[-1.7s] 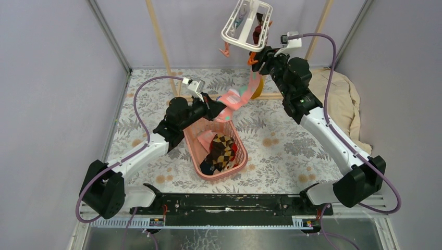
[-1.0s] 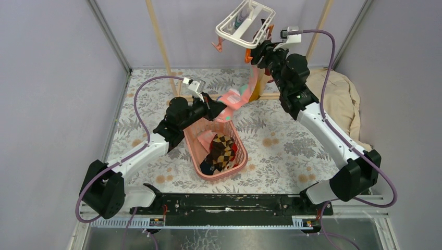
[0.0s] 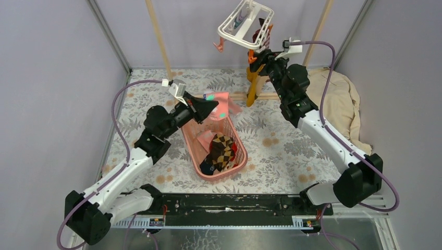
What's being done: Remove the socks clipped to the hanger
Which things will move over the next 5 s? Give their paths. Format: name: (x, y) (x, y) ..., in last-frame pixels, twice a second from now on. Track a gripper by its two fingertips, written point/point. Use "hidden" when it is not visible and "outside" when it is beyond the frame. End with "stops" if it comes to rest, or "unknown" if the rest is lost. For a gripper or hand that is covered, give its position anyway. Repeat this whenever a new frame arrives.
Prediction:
pink sock with mint patches: (221, 106) (217, 118) (214, 129) (212, 135) (212, 135) (211, 135) stops
beige sock with purple stripes: (264, 66) (264, 66) (265, 66) hidden hidden (252, 62) (251, 60) (249, 59) (249, 57) (248, 56) (249, 60)
white clip hanger: (246, 24) (249, 25) (251, 25) (253, 26) (256, 26) (257, 26) (258, 26) (259, 26) (260, 25) (260, 25) (256, 24)
mustard yellow sock: (253, 81) (255, 79) (257, 77) (259, 74) (261, 72) (262, 70) (263, 69) (264, 69) (264, 67) (265, 65) (262, 70)
brown argyle sock: (263, 43) (261, 44) (259, 45) (257, 47) (253, 48) (250, 49) (247, 50) (244, 50) (242, 51) (238, 52) (242, 49)
robot's left gripper: (218, 101)/(219, 101) (206, 106)/(206, 106) (210, 119)/(211, 119) (214, 126)/(220, 127) (209, 121)/(225, 123) (218, 123)/(223, 125) (211, 131)/(220, 133) (210, 124)/(226, 128) (213, 123)/(229, 128) stops
robot's right gripper: (249, 52)/(263, 51) (254, 107)/(268, 107) (259, 128)/(271, 128) (255, 131)/(268, 130) (255, 132)/(268, 132) (256, 131)/(269, 131) (270, 92)/(284, 96) (292, 70)/(306, 76) (301, 53)/(316, 61) (293, 31)/(308, 35) (266, 51)/(273, 48)

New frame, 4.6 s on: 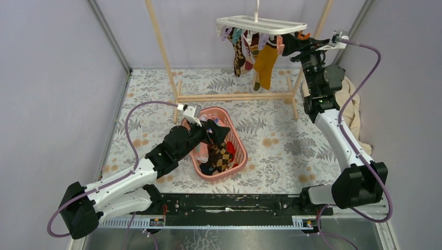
beige sock with purple stripes: (247, 55) (250, 62) (265, 63) (267, 60) (265, 63) (266, 63) (267, 63) (263, 57) (257, 55) hidden hidden
white clip hanger: (260, 25) (255, 24) (248, 25) (246, 24) (251, 25) (243, 23) (234, 21) (235, 23) (241, 25) (243, 26) (245, 26)
mustard yellow sock: (265, 64) (260, 72) (258, 76) (257, 76) (259, 76) (246, 75) (234, 76) (245, 77) (250, 77) (252, 78) (253, 80)
brown argyle sock: (238, 52) (243, 48) (259, 47) (269, 48) (261, 46) (270, 49) (277, 55) (267, 49) (256, 44) stops
robot's left gripper: (214, 123)/(230, 128) (216, 125)/(232, 130) (232, 107)/(249, 112) (264, 95)/(281, 104) (261, 64)/(281, 69) (229, 51)/(249, 51) (202, 51)/(221, 48) (197, 49)/(214, 45) (200, 51)/(217, 48) (202, 55)/(218, 52) (209, 60)/(225, 59)
robot's right gripper: (283, 31)/(296, 32) (262, 59)/(268, 55) (244, 99)/(251, 93) (275, 102)/(288, 106) (275, 99)/(287, 105) (272, 88)/(283, 94) (267, 74)/(277, 77) (260, 68)/(266, 67) (256, 66)/(256, 66) (244, 75)/(246, 73) (249, 81)/(252, 79)

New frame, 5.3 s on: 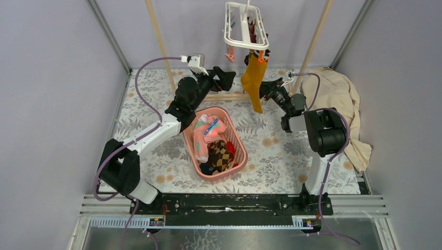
white clip hanger: (246, 26) (238, 25) (237, 23) (236, 22) (235, 22) (234, 19) (233, 18) (231, 18) (230, 18) stops
mustard yellow sock: (254, 82) (249, 77) (245, 73) (238, 66) (229, 64) (225, 64) stops
multicolour striped sock: (253, 62) (257, 62) (257, 62) (254, 62) (254, 63) (251, 59) (249, 56) (249, 57) (248, 57) (246, 57) (244, 58)
brown argyle sock: (253, 46) (263, 47) (269, 51) (272, 53) (271, 53) (270, 50) (268, 48) (265, 48) stops
robot's left gripper: (217, 70)/(234, 71) (238, 89)/(257, 93) (233, 76)/(253, 76) (229, 65)/(229, 64) (226, 56)/(226, 56) (216, 52)/(217, 52) stops
robot's right gripper: (251, 83)/(254, 81) (248, 87)/(252, 85) (249, 92)/(251, 90) (248, 98)/(251, 96) (265, 82)/(271, 83) (267, 72)/(272, 75) (256, 65)/(261, 66) (254, 63)/(260, 62) (259, 69)/(268, 70) (254, 55)/(262, 54) (250, 58)/(251, 58)

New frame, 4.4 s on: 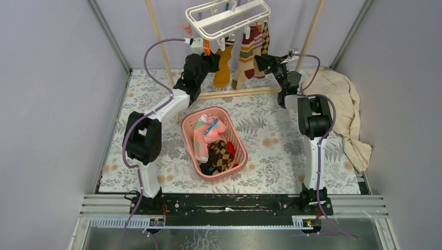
beige sock with purple stripes: (258, 52) (257, 57) (256, 62) (253, 64) (249, 63) (249, 64) (247, 61) (245, 59) (244, 63) (244, 72) (243, 71)
mustard yellow sock: (223, 64) (222, 64) (220, 64) (220, 65) (222, 67) (229, 72) (229, 70) (229, 67) stops
multicolour striped sock: (246, 57) (244, 58) (243, 59) (243, 64) (243, 69) (244, 70) (244, 68) (244, 66) (241, 67) (243, 60) (244, 58)
brown argyle sock: (265, 47) (263, 47) (262, 48) (264, 52) (268, 59) (268, 59) (268, 56) (268, 54) (266, 55) (268, 55) (262, 56)
robot's left gripper: (215, 53)/(216, 53) (216, 52)/(216, 52) (211, 54)/(211, 54) (210, 58)/(210, 58) (201, 69)/(211, 68) (210, 80)/(220, 81) (227, 89)/(240, 96) (236, 90)/(250, 97) (238, 87)/(238, 87) (237, 88)/(237, 88) (230, 84)/(230, 84)
robot's right gripper: (255, 54)/(264, 53) (250, 57)/(252, 56) (254, 72)/(254, 72) (252, 76)/(252, 75) (243, 81)/(243, 81) (240, 80)/(240, 80) (236, 73)/(237, 73) (235, 73)/(235, 73) (235, 78)/(235, 78) (238, 80)/(244, 78) (275, 79)/(283, 80)

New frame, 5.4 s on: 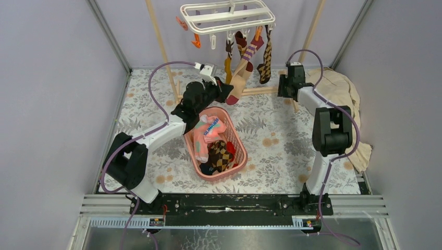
beige sock with purple stripes: (244, 70) (243, 70) (243, 71) (243, 71) (242, 73) (239, 82) (231, 86) (235, 93) stops
white clip hanger: (228, 17) (228, 17) (228, 17) (227, 17) (226, 17) (225, 23) (215, 19) (216, 27) stops
mustard yellow sock: (229, 65) (232, 63) (229, 64) (231, 64) (227, 65) (226, 72) (213, 73) (214, 77) (214, 79) (206, 74) (216, 79)
multicolour striped sock: (244, 58) (244, 58) (244, 58) (244, 58) (243, 61) (244, 71) (230, 68) (233, 73) (233, 77) (226, 74) (235, 75)
brown argyle sock: (265, 57) (264, 58) (263, 58) (264, 59) (264, 59) (267, 70) (253, 71) (259, 75) (261, 79) (253, 74) (259, 75)
wooden rack: (233, 51) (233, 51) (233, 51) (233, 51) (233, 52) (233, 57) (228, 58) (229, 62) stops
robot's left gripper: (231, 84)/(231, 84) (231, 83)/(231, 83) (232, 84)/(232, 84) (232, 84)/(232, 84) (231, 85)/(231, 85) (227, 93)/(227, 93) (224, 101)/(224, 101) (227, 109)/(227, 109) (228, 114)/(228, 114) stops
robot's right gripper: (280, 93)/(288, 93) (290, 94)/(298, 95) (291, 100)/(297, 101) (291, 105)/(298, 106) (292, 108)/(295, 108) (289, 121)/(292, 122) (284, 131)/(286, 132) (282, 135)/(284, 135) (273, 131)/(287, 133) (277, 123)/(295, 126) (265, 111)/(278, 112)

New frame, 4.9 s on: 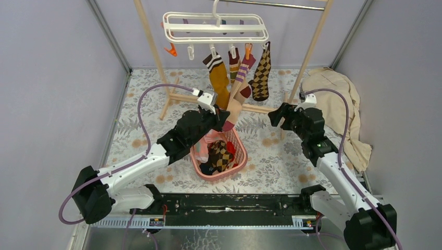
beige sock with purple stripes: (237, 95) (234, 95) (231, 93) (227, 93) (224, 93) (224, 94) (222, 100) (218, 111) (214, 118) (212, 126) (215, 138)
mustard yellow sock: (218, 80) (207, 76) (216, 79) (215, 78) (213, 78) (213, 78) (208, 77) (214, 79) (217, 83) (218, 86) (230, 85)
multicolour striped sock: (238, 75) (225, 75) (235, 74) (234, 74) (233, 73) (232, 73) (227, 73) (233, 73) (232, 73) (231, 73) (236, 71)
brown argyle sock: (261, 75) (254, 76) (258, 74) (256, 74) (254, 75) (255, 76) (252, 75) (258, 72) (255, 66) (246, 59) (240, 52)
robot's left gripper: (230, 112)/(230, 112) (229, 112)/(229, 112) (221, 105)/(221, 105) (217, 105)/(217, 105) (214, 104)/(214, 104) (213, 106)/(213, 106) (214, 107)/(214, 107) (211, 106)/(211, 106) (208, 111)/(208, 111) (208, 125)/(208, 125) (216, 147)/(216, 147)
robot's right gripper: (269, 113)/(283, 115) (257, 82)/(269, 81) (249, 64)/(258, 64) (245, 45)/(253, 45) (242, 43)/(248, 43) (236, 42)/(241, 42) (235, 44)/(238, 44) (235, 57)/(244, 57) (246, 95)/(256, 95) (253, 119)/(263, 119) (254, 121)/(264, 122)

